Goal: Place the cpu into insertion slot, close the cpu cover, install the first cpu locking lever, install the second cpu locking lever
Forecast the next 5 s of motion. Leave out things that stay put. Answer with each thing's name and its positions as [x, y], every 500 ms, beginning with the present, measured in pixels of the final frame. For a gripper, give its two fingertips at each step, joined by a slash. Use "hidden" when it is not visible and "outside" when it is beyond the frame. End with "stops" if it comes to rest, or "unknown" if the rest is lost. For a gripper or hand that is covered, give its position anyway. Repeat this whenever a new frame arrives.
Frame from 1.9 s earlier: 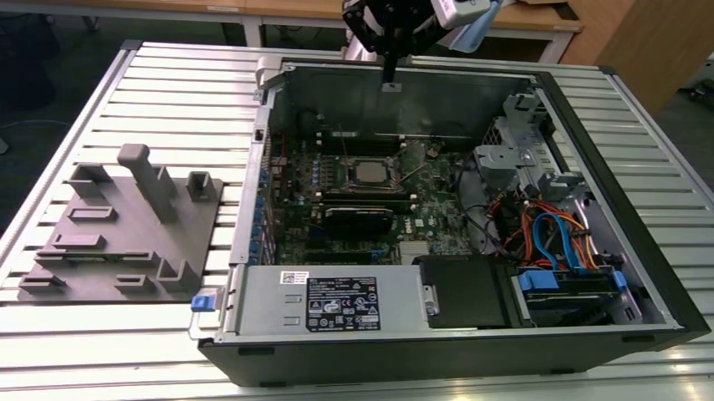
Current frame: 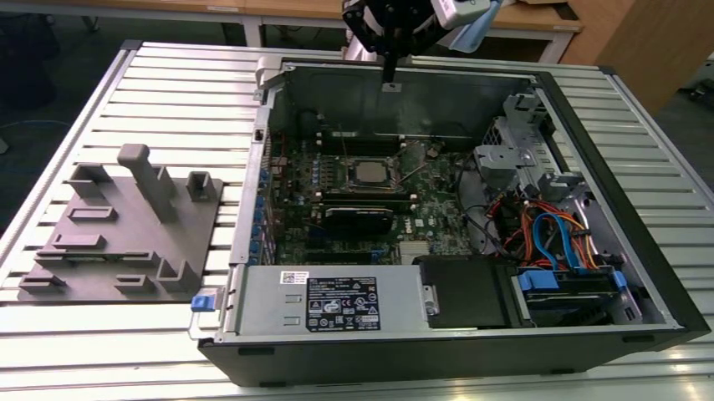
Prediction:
gripper: [386, 82]/[386, 82] [386, 82]/[386, 82] [386, 82]/[386, 82] [386, 84]/[386, 84] [389, 90]/[389, 90] [397, 94]/[397, 94] stops

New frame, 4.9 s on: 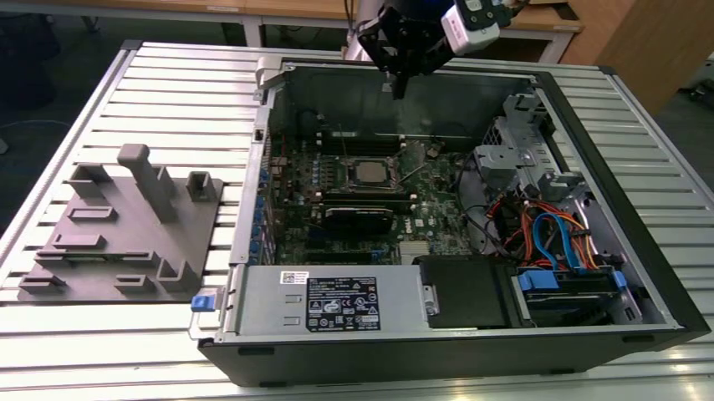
gripper: [397, 98]/[397, 98] [397, 104]/[397, 104] [399, 109]/[399, 109] [406, 113]/[406, 113] [407, 116]/[407, 116] [416, 121]/[416, 121] [424, 126]/[424, 126] [431, 131]/[431, 131] [437, 135]/[436, 135] stops

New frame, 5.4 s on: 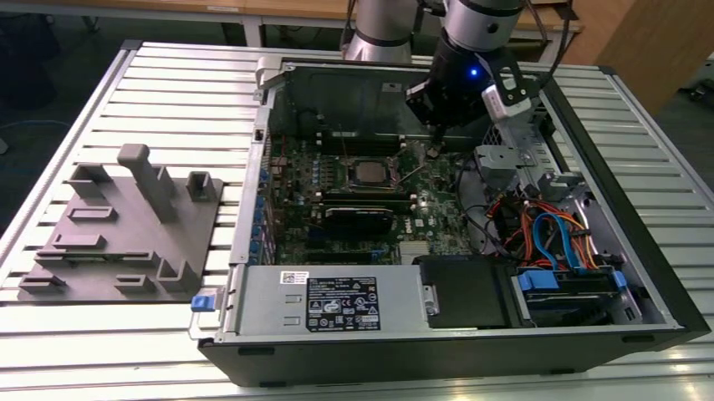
gripper: [436, 144]/[436, 144] [435, 148]/[435, 148] [435, 148]/[435, 148] [435, 149]/[435, 149] [434, 152]/[434, 152] [431, 154]/[431, 154] [422, 154]/[422, 154] stops

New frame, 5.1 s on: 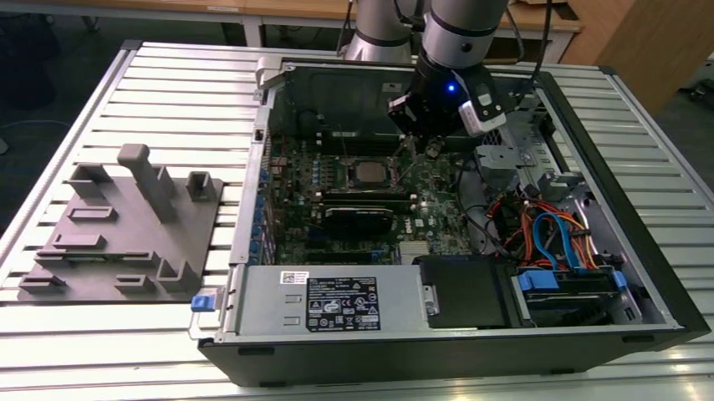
metal cpu locking lever: [408, 167] [406, 166] [403, 165] [401, 164] [400, 163] [398, 163] [398, 163] [392, 168] [377, 181] stops
gripper: [420, 153]/[420, 153] [417, 153]/[417, 153] [413, 153]/[413, 153] [409, 153]/[409, 153] [407, 153]/[406, 153] [406, 153]/[406, 153] [405, 153]/[405, 153] stops

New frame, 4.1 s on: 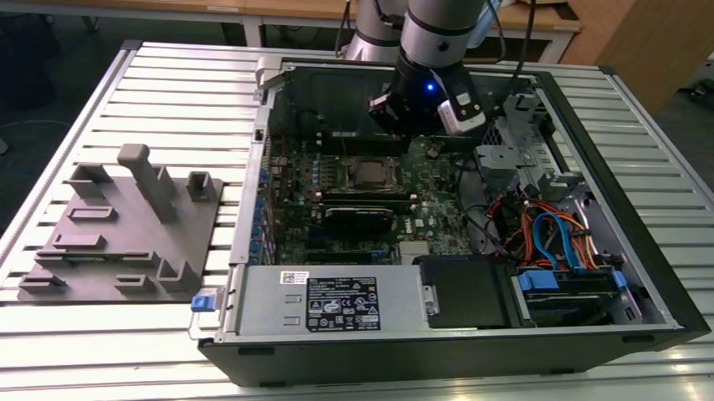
gripper: [403, 153]/[403, 153] [402, 153]/[402, 153] [399, 155]/[399, 155] [396, 157]/[396, 157] [390, 157]/[390, 157] [385, 158]/[385, 158] [380, 158]/[380, 158] stops

